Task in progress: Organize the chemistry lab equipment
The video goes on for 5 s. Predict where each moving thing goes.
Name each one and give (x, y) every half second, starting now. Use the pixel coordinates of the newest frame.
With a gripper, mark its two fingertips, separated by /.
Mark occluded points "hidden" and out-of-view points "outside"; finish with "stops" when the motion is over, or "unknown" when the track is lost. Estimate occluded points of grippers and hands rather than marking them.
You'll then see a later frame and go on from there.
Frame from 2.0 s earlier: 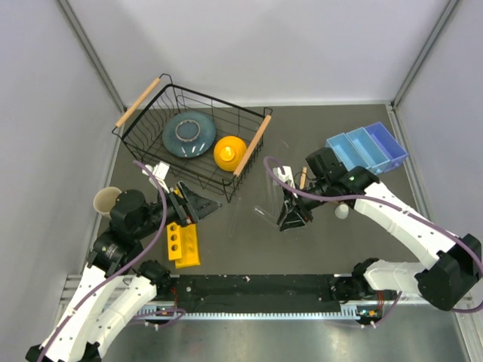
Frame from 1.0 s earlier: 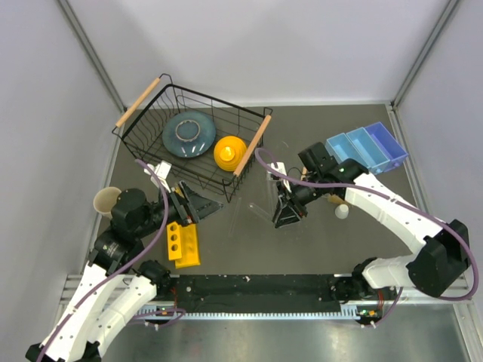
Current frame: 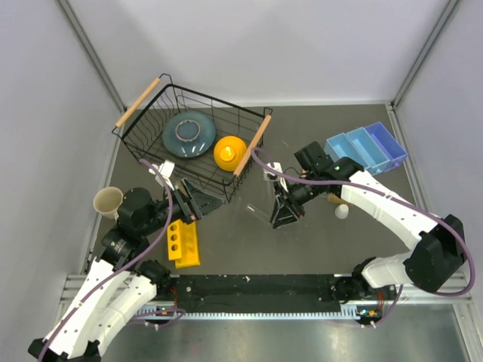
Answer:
clear glass test tube: (265, 217) (259, 219) (258, 219) (257, 221) (238, 220) (217, 215) (194, 204) (180, 195) stops
robot's left gripper: (217, 206)/(226, 200) (233, 213)/(244, 207) (240, 213)/(249, 209) (245, 211)/(248, 209) (241, 215)/(243, 214) (195, 210)/(199, 209) (179, 208)/(184, 207) (177, 203)/(182, 203) (179, 206)/(184, 205) (182, 213)/(188, 212) (170, 210)/(193, 207)
robot's right gripper: (271, 226)/(270, 224) (265, 228)/(264, 225) (265, 229)/(264, 226) (265, 230)/(264, 227) (265, 235)/(263, 225) (270, 234)/(268, 211) (274, 229)/(273, 207) stops

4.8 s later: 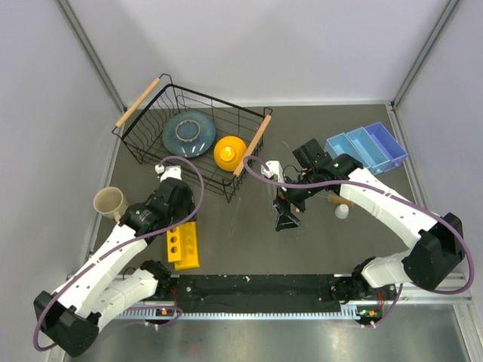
clear glass test tube: (275, 203) (275, 203) (275, 203) (275, 203) (277, 202) (280, 199) (280, 196) (281, 192) (280, 192) (279, 196) (277, 198)
robot's left gripper: (175, 213)/(192, 211) (162, 205)/(189, 200) (162, 210)/(187, 206) (160, 215)/(185, 211) (159, 219)/(182, 215) (159, 219)/(183, 215) (163, 221)/(186, 217) (182, 220)/(201, 216) (194, 218)/(210, 214) (201, 216)/(216, 212) (203, 215)/(218, 211)
robot's right gripper: (275, 229)/(275, 206) (281, 210)/(287, 190) (277, 205)/(291, 197) (273, 206)/(280, 204) (277, 206)/(283, 204) (283, 203)/(285, 202) (282, 199)/(284, 199) (282, 196)/(284, 196) (282, 197)/(284, 196) (280, 200)/(282, 199) (279, 202)/(280, 201)

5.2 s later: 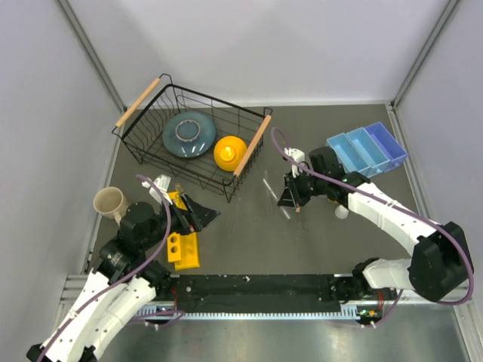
clear glass test tube: (276, 199) (275, 201) (274, 204) (273, 207) (271, 210) (267, 217) (265, 223) (264, 224) (259, 225) (190, 213) (181, 213)
robot's left gripper: (204, 215)/(219, 211) (206, 215)/(221, 212) (213, 212)/(228, 210) (223, 207)/(238, 205) (226, 202)/(241, 201) (237, 201)/(251, 198) (239, 201)/(252, 197) (249, 209)/(256, 207) (251, 212)/(252, 212) (191, 210)/(193, 209) (171, 207)/(173, 206)
robot's right gripper: (278, 203)/(280, 202) (277, 206)/(278, 205) (277, 209)/(278, 208) (275, 211)/(276, 210) (274, 213)/(275, 212) (269, 222)/(270, 221) (268, 228)/(268, 227) (268, 229)/(268, 228) (268, 235)/(269, 224) (279, 224)/(281, 205) (281, 224)/(282, 204)

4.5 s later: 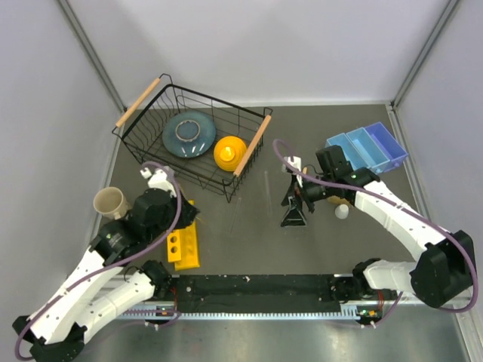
clear glass test tube: (191, 213) (182, 213) (173, 213) (176, 212) (180, 210) (184, 208) stops
robot's left gripper: (195, 211)/(197, 210) (171, 207)/(173, 206) (169, 208)/(171, 208) (170, 208)/(172, 208) (176, 212)/(179, 212) (174, 216)/(190, 214) (163, 212)/(189, 207) (158, 218)/(183, 212) (156, 224)/(180, 216) (157, 225)/(180, 217) (168, 225)/(189, 218)
robot's right gripper: (279, 224)/(281, 205) (281, 224)/(282, 204) (281, 224)/(282, 204) (281, 224)/(282, 204) (281, 224)/(282, 203) (281, 223)/(282, 203) (274, 208)/(283, 194) (260, 201)/(278, 197) (264, 201)/(275, 198) (273, 200)/(277, 199) (274, 196)/(276, 196)

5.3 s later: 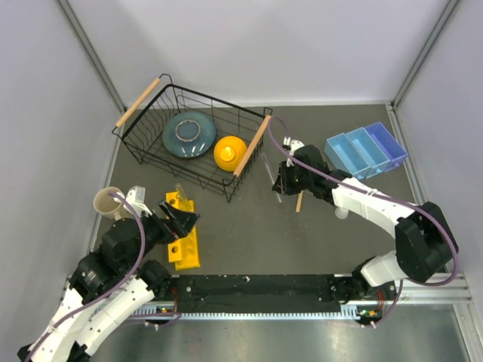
clear glass test tube: (272, 178) (278, 170) (284, 163) (284, 161) (270, 179) (261, 189) (259, 194) (257, 197) (255, 200) (254, 202) (254, 204)
robot's left gripper: (180, 220)/(198, 214) (192, 214)/(209, 208) (203, 205)/(221, 201) (210, 198)/(227, 195) (220, 188)/(238, 187) (218, 185)/(236, 185) (217, 184)/(235, 184) (215, 184)/(233, 183) (222, 182)/(240, 178) (229, 182)/(242, 178) (236, 185)/(242, 181)
robot's right gripper: (275, 188)/(277, 187) (286, 178)/(289, 178) (295, 171)/(297, 171) (288, 174)/(289, 174) (274, 192)/(275, 190) (268, 201)/(269, 200) (266, 205)/(267, 204) (265, 208)/(266, 206) (264, 212)/(264, 210) stops

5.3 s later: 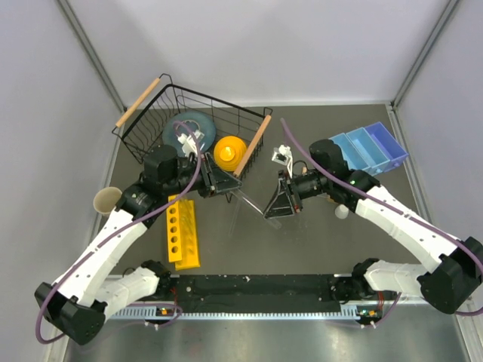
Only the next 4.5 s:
clear glass test tube: (254, 205) (223, 220) (197, 224) (176, 225) (176, 223) (177, 223) (177, 224) (177, 222) (179, 220) (182, 218)
robot's left gripper: (240, 185)/(241, 184) (213, 199)/(215, 199) (174, 215)/(178, 214) (166, 211)/(170, 211) (167, 211)/(171, 211) (168, 212)/(172, 211) (168, 209)/(172, 208) (169, 208)/(173, 208) (173, 211)/(177, 211) (176, 213)/(181, 213)
robot's right gripper: (263, 216)/(263, 214) (272, 220)/(271, 201) (284, 211)/(285, 189) stops

